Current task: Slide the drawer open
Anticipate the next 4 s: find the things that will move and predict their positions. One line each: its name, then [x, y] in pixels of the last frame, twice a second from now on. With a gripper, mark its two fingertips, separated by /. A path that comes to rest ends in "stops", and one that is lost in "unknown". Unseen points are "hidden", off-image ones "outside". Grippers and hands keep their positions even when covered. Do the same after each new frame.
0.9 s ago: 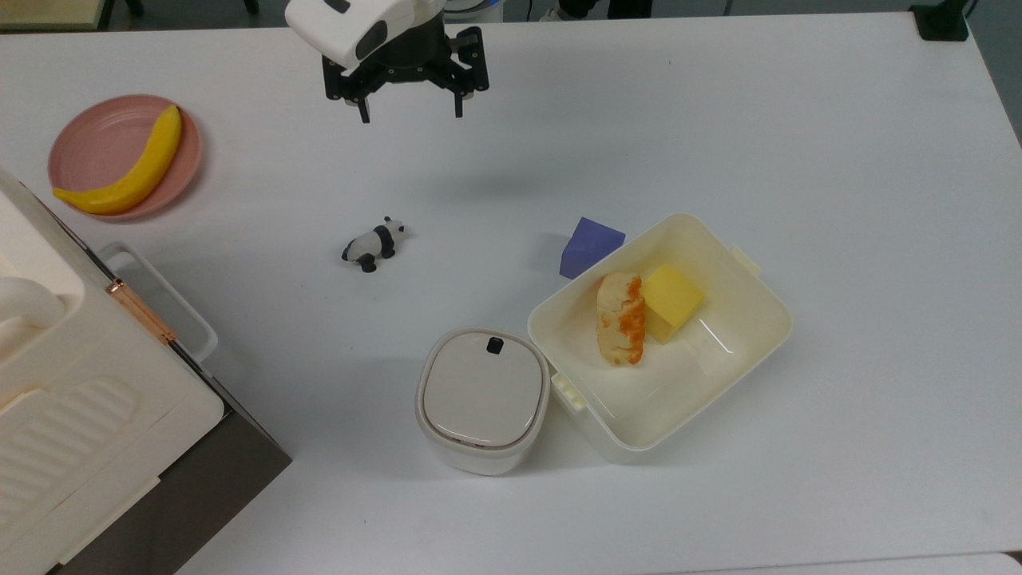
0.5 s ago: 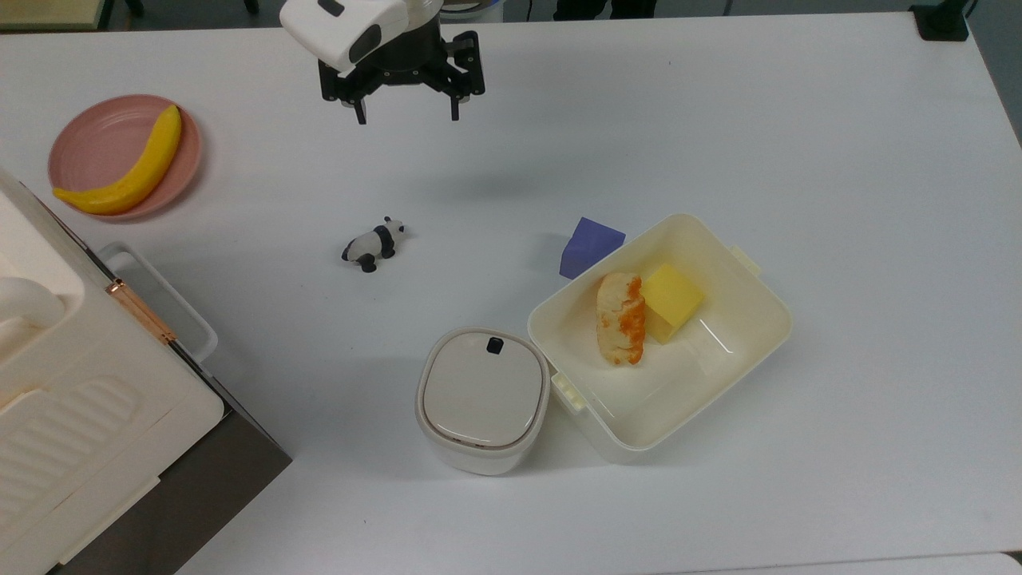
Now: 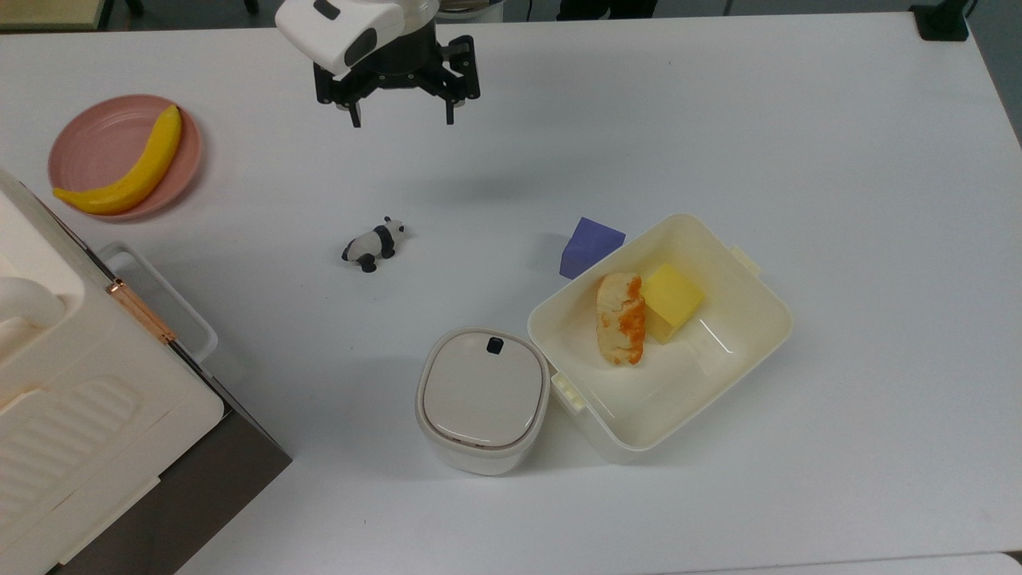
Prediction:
wooden drawer with white handle: [93, 340] [93, 340] [93, 340] [93, 340] [109, 328] [148, 302] [184, 279] [193, 273] [193, 273]
gripper: [360, 122]/[445, 119] [288, 147]/[370, 131] [172, 255]/[252, 242] [160, 299]/[228, 285] [174, 308]/[229, 296] [240, 278]/[288, 261] [289, 257]/[332, 236] [270, 243]/[338, 223] [391, 134]/[478, 137]

